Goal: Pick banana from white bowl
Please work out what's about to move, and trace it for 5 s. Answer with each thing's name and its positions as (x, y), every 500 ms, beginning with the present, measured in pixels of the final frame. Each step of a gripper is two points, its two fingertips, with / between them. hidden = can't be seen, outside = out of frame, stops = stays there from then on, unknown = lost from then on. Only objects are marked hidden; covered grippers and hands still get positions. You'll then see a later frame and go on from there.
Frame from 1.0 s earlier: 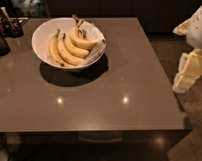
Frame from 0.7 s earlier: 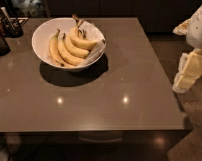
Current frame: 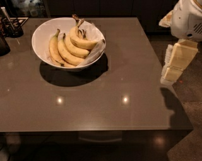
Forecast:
robot gripper: (165, 83)/(160, 24) (155, 80)/(146, 23) (142, 73)/(137, 20) (124, 65)/(124, 16) (112, 59)/(114, 14) (98, 53)/(104, 13) (89, 49)/(98, 16) (81, 46)/(93, 21) (73, 44)/(88, 26) (73, 46)/(89, 30) (72, 47)/(87, 32)

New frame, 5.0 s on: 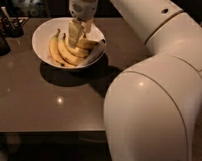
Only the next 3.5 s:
yellow banana: (80, 39) (80, 39) (80, 40) (79, 39) (78, 34) (79, 29) (85, 27) (90, 26)
robot gripper: (72, 47)/(87, 32) (73, 49)/(85, 37) (77, 50)/(84, 41) (77, 49)/(83, 41) (77, 44)/(82, 37) (79, 39)/(83, 32) (88, 39)/(89, 30) (93, 38)/(93, 29)

